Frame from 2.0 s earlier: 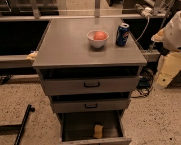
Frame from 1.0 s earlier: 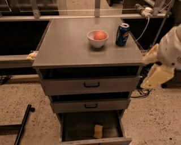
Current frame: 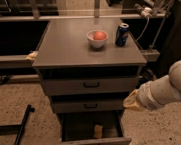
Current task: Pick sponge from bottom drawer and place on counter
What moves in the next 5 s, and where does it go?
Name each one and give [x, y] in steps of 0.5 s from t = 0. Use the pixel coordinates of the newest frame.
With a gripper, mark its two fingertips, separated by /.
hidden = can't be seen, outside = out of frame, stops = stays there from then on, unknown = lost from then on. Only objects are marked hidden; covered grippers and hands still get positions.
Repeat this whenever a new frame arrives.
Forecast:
robot gripper with yellow fingers: [124, 102]/[124, 106] [119, 106]/[119, 109] [114, 109]/[114, 112] [110, 112]/[110, 115] [109, 113]/[109, 116] [106, 116]/[106, 119] [104, 120]/[104, 123] [100, 123]/[100, 126] [99, 126]/[99, 128] [102, 124]/[102, 127] [105, 122]/[105, 125]

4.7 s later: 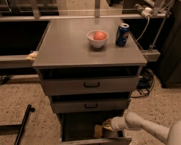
robot gripper with yellow fingers: [103, 124]/[103, 127] [105, 122]/[106, 124] [105, 119]/[105, 128] [102, 117]/[102, 132] [100, 118]/[100, 133] [98, 120]/[98, 135] [97, 121]/[97, 135] [96, 122]/[96, 135] [96, 124]/[96, 134] [98, 125]/[98, 133] [99, 126]/[99, 131]

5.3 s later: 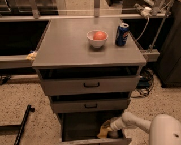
yellow sponge: [104, 132] [106, 131] [108, 127] [109, 123] [109, 121] [109, 121] [108, 123] [116, 125] [118, 126] [113, 126] [111, 123]
robot gripper with yellow fingers: [102, 125]/[103, 129] [106, 123]/[106, 127] [108, 119]/[108, 123] [108, 114]/[109, 118] [108, 112]/[109, 117] [107, 112]/[108, 117] [107, 112]/[107, 118] [114, 113]/[115, 118] [116, 113]/[116, 119] [111, 114]/[111, 119] [111, 111]/[111, 116]

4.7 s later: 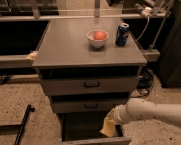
yellow sponge: [109, 127] [112, 121] [126, 112] [145, 101] [147, 91] [142, 80] [137, 69] [133, 60] [132, 56] [129, 52] [126, 49]
robot gripper with yellow fingers: [107, 115]/[108, 120] [113, 110]/[113, 115] [128, 101]/[128, 106] [148, 91]/[148, 96] [152, 79]/[152, 84] [147, 67]/[148, 72] [142, 55]/[142, 61] [138, 47]/[138, 52] [136, 43]/[136, 48] [133, 40]/[133, 44] [129, 39]/[130, 42]

